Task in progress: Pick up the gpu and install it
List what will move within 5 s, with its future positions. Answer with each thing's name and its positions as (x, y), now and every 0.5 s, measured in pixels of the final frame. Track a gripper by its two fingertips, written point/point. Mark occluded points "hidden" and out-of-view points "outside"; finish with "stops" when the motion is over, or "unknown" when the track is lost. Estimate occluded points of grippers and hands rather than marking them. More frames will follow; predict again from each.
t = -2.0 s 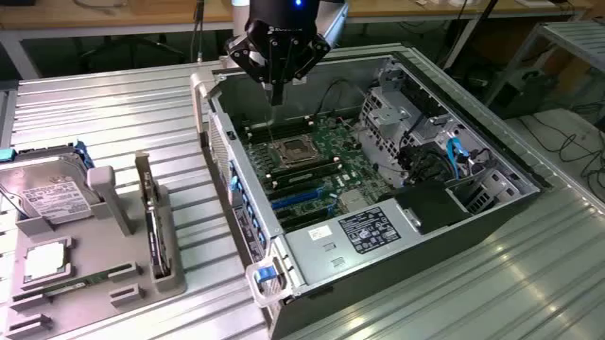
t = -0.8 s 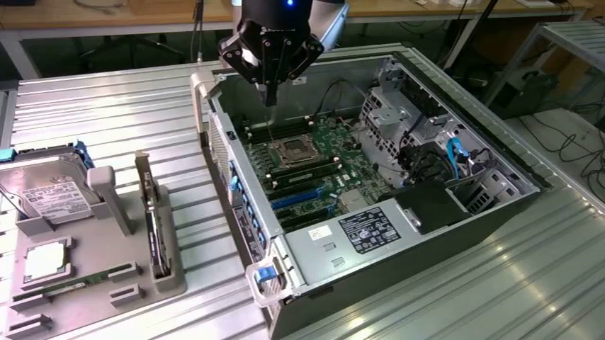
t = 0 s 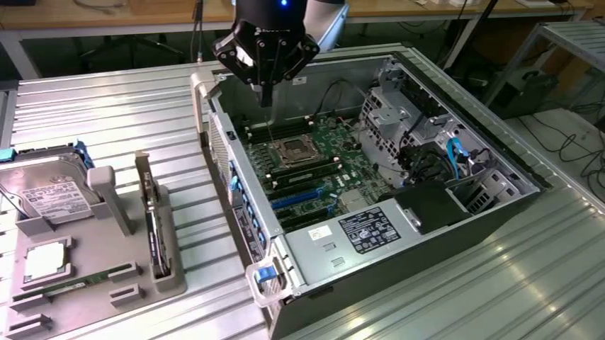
gripper: (266, 103)/(265, 103) (263, 103)/(263, 103) (262, 103)/(261, 103) (260, 104)/(259, 104) (258, 104)/(258, 104) (257, 104)/(256, 104) (255, 105)/(255, 105) (254, 105)/(254, 105) stops

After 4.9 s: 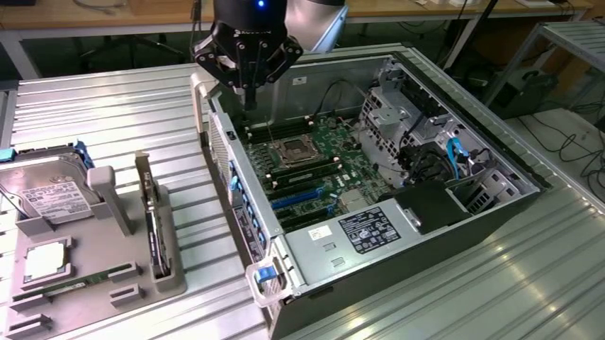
gripper: (250, 106)/(249, 106) (248, 106)/(248, 106) (246, 107)/(246, 107) (244, 107)/(244, 107) (243, 107)/(242, 107) (241, 108)/(241, 108) (239, 108)/(239, 108) (238, 108)/(238, 108) stops

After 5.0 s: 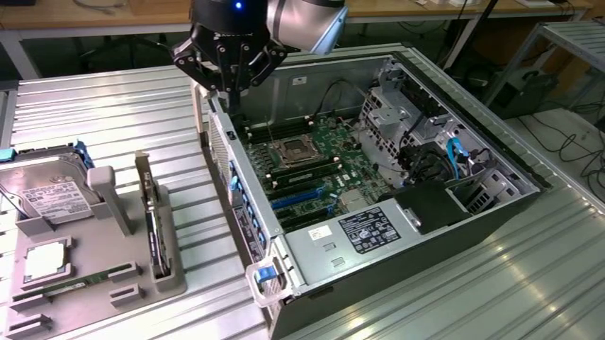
gripper: (234, 110)/(234, 110) (233, 110)/(232, 110) (232, 111)/(231, 111) (227, 113)/(226, 113) (220, 115)/(219, 115) (218, 115)/(217, 115) (214, 116)/(214, 116) (211, 117)/(211, 117) (208, 118)/(208, 118) (205, 120)/(205, 120) (203, 122)/(202, 122)

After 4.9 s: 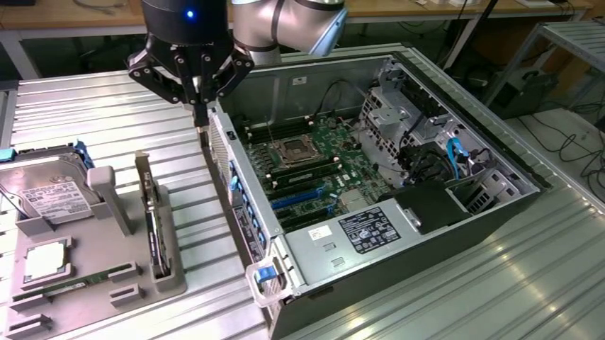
gripper: (203, 122)/(203, 122) (200, 125)/(200, 125) (194, 132)/(194, 133) (181, 136)/(181, 136) (163, 140)/(163, 140) (147, 144)/(147, 144) (130, 147)/(129, 147) (123, 149)/(123, 149) (123, 149)/(123, 149) (123, 149)/(123, 149) (130, 148)/(116, 150)

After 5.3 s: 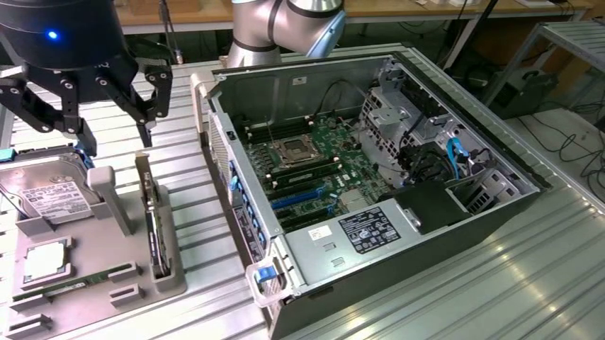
gripper: (144, 144)/(100, 151) (148, 148)/(99, 157) (149, 153)/(102, 162) (150, 156)/(102, 165) (150, 158)/(104, 167) (150, 160)/(104, 169) (151, 161)/(105, 171) (151, 163)/(105, 173) (152, 166)/(107, 175) stops

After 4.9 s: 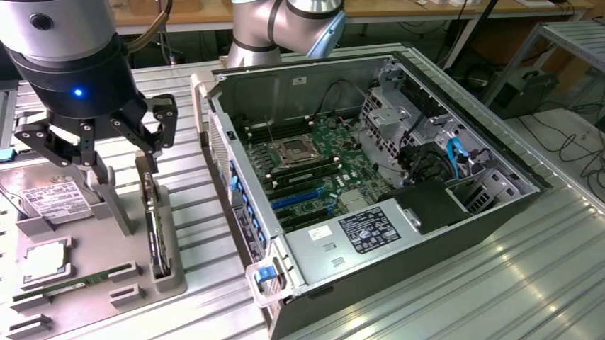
gripper: (153, 169)/(108, 179) (153, 171)/(109, 181) (154, 174)/(110, 183) (155, 176)/(111, 185) (155, 178)/(112, 188) (156, 182)/(113, 192) (158, 187)/(115, 197) (159, 190)/(116, 201) (159, 193)/(117, 204) (160, 196)/(118, 207) (161, 199)/(119, 210)

